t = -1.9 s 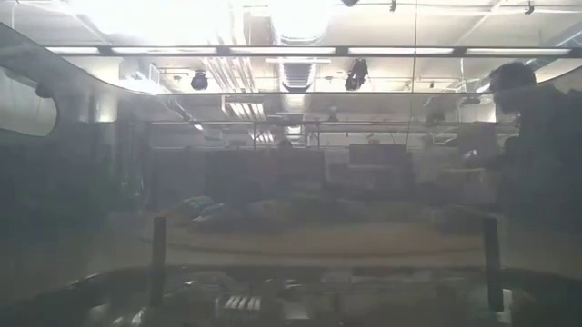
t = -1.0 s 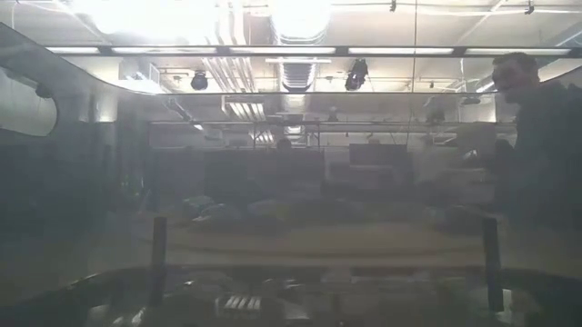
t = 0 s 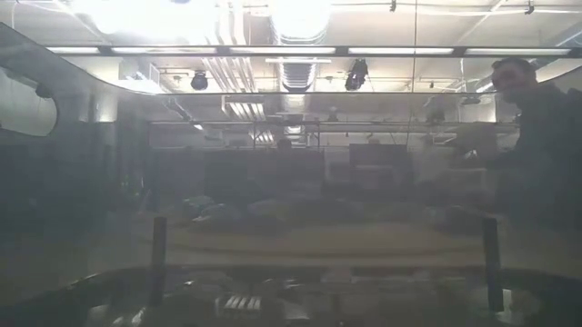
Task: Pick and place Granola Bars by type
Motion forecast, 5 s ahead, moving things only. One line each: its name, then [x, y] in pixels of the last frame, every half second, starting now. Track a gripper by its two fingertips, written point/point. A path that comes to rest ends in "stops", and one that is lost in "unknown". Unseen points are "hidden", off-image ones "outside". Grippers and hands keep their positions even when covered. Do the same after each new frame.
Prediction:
robot's left gripper: outside outside outside outside outside outside outside outside outside outside [73, 25]/[73, 21]
robot's right gripper: outside outside outside outside outside outside outside outside [320, 26]/[323, 30] [322, 37]/[325, 41] [321, 36]/[325, 41]

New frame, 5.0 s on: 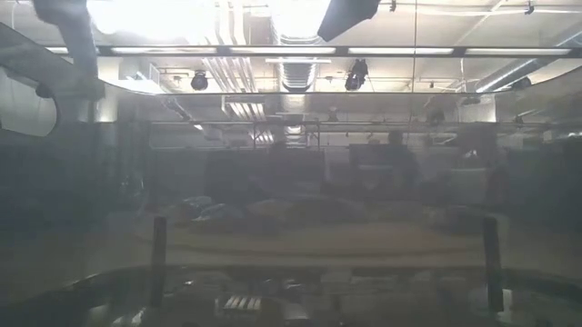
robot's left gripper: [73, 25]/[73, 21] [69, 47]/[71, 45] [90, 36]/[92, 33] outside outside outside outside [62, 3]/outside outside outside [4, 65]/[4, 62]
robot's right gripper: [321, 36]/[325, 41] [319, 35]/[325, 40] [317, 33]/[322, 38] [317, 34]/[323, 39] [313, 31]/[319, 37] [310, 27]/[316, 34] [303, 17]/[309, 28] stops

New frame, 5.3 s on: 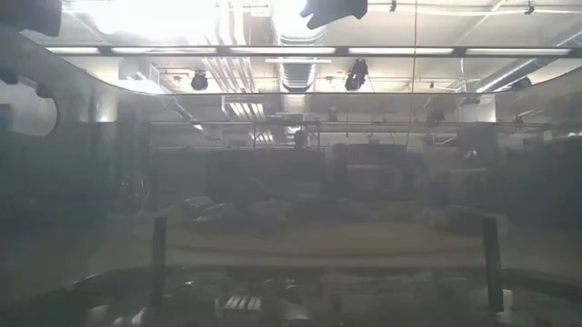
robot's left gripper: [7, 72]/[7, 65] [14, 62]/[15, 52] outside outside outside outside outside outside stops
robot's right gripper: [303, 17]/[309, 28] [303, 17]/[309, 27] [303, 18]/[309, 28] [310, 7]/[311, 23] outside outside outside outside outside outside outside/[424, 9]

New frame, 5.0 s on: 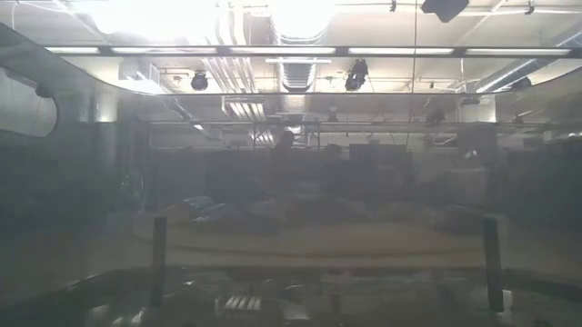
dark wrapped granola bar: [455, 219] [455, 219] [455, 219] [455, 219] [455, 219] [455, 219] [455, 219] [455, 219] [457, 218] [436, 173] hidden
robot's right gripper: outside/[424, 9] [459, 38]/[427, 51] [471, 82]/[426, 80] [465, 121]/[420, 116] [462, 170]/[414, 165] [462, 202]/[414, 196] [476, 225]/[428, 220] [474, 234]/[432, 229] [456, 231]/[448, 230] [438, 167]/[433, 167] outside

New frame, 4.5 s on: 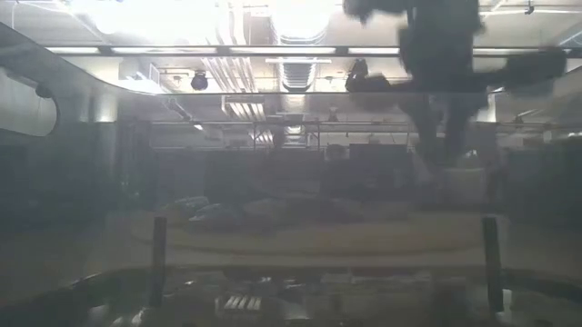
dark wrapped granola bar: [436, 173] hidden hidden hidden hidden hidden [533, 138] [408, 236] [336, 223] stops
robot's right gripper: [438, 167]/[433, 167] outside outside outside outside outside outside outside/[492, 38] outside outside outside

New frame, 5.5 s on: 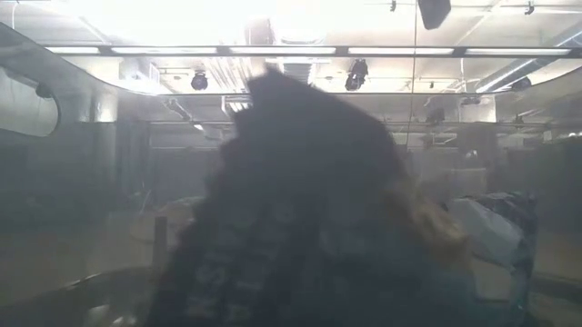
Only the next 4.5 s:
robot's left gripper: outside outside outside [224, 42]/[236, 29] [238, 96]/[256, 89] [233, 144]/[255, 141] [236, 176]/[259, 176] [239, 193]/[263, 194] [239, 203]/[260, 205] [244, 203]/[254, 204]
robot's right gripper: outside outside outside outside outside [395, 5]/[395, 5] [396, 7]/[396, 7] [397, 10]/[397, 10] stops

